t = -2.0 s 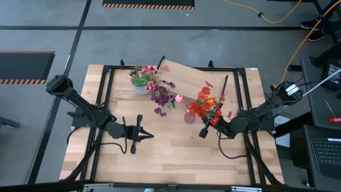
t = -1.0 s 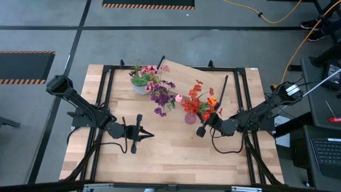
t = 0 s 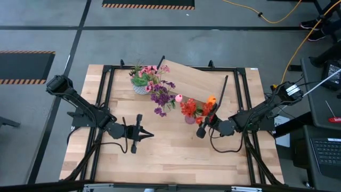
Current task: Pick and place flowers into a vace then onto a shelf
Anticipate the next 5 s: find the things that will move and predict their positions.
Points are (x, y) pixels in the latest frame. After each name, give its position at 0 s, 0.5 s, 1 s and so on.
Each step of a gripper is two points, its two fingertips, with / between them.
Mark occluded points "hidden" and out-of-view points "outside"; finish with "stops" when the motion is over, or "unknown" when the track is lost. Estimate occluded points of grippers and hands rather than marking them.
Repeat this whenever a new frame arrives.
robot's left gripper: (154, 135)/(154, 136) (153, 135)/(153, 135) (154, 131)/(154, 131) (148, 124)/(148, 124) (145, 119)/(145, 119) (146, 113)/(146, 113) stops
robot's right gripper: (191, 115)/(194, 110) (193, 117)/(196, 111) (196, 118)/(199, 111) (202, 124)/(205, 117) (203, 126)/(205, 120) (199, 122)/(201, 116) (196, 118)/(199, 112) (194, 119)/(197, 113) (191, 115)/(193, 109) (189, 114)/(192, 108) (187, 112)/(190, 108)

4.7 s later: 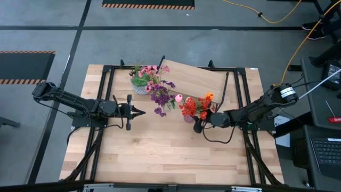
red flower bunch: (195, 108) (196, 109) (197, 110) (199, 106) (202, 101) (212, 84) (217, 74) (218, 70) (218, 67) (218, 64) (217, 63)
purple glass vase: (190, 116) (191, 117) (191, 118) (194, 113) (197, 107) (205, 94) (209, 85) (209, 82) stops
robot's right gripper: (188, 113)/(190, 108) (188, 112)/(189, 109) (188, 114)/(189, 111) (192, 116)/(193, 113) (192, 108)/(194, 104) (203, 90)/(205, 87) (207, 78)/(210, 75) (208, 75)/(211, 72) (208, 74)/(211, 72) (207, 76)/(211, 72) (206, 77)/(213, 71)

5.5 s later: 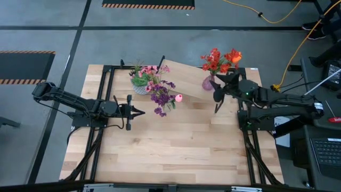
robot's left gripper: (145, 113)/(145, 113) (145, 113)/(145, 113) (145, 113)/(145, 114) (145, 109)/(145, 116) (145, 106)/(146, 116) (152, 103)/(154, 112) (160, 99)/(163, 108) (164, 98)/(167, 107) (168, 98)/(170, 107) (168, 100)/(170, 106) (165, 103)/(166, 109)
robot's right gripper: (210, 80)/(216, 75) (210, 88)/(213, 84) (203, 104)/(203, 104) (188, 121)/(188, 121) (182, 129)/(182, 129) (178, 131)/(178, 131) stops

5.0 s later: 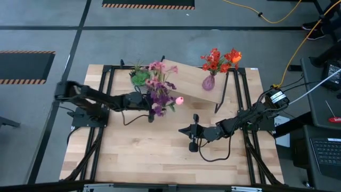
clear vase with pink and purple flowers: (163, 93) (155, 88) (150, 81) (159, 63) (166, 57) (164, 54) (164, 53) (166, 54) stops
robot's left gripper: (165, 103)/(166, 109) (159, 97)/(159, 104) (162, 88)/(163, 95) (170, 74)/(170, 80) (174, 68)/(175, 74) (173, 64)/(174, 70) (173, 64)/(175, 70) (174, 65)/(175, 71) (174, 65)/(176, 72) (173, 64)/(175, 72) (163, 67)/(164, 75)

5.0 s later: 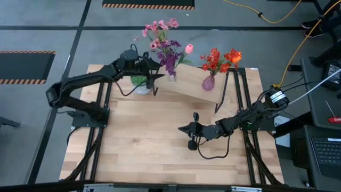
robot's left gripper: (163, 67)/(165, 75) (153, 76)/(153, 78) (138, 89)/(138, 89) (131, 94)/(131, 94) stops
robot's right gripper: (179, 129)/(179, 129) (179, 129)/(179, 128) (186, 122)/(186, 122) (193, 116)/(193, 115) (208, 110)/(208, 109) (213, 109)/(214, 109) stops

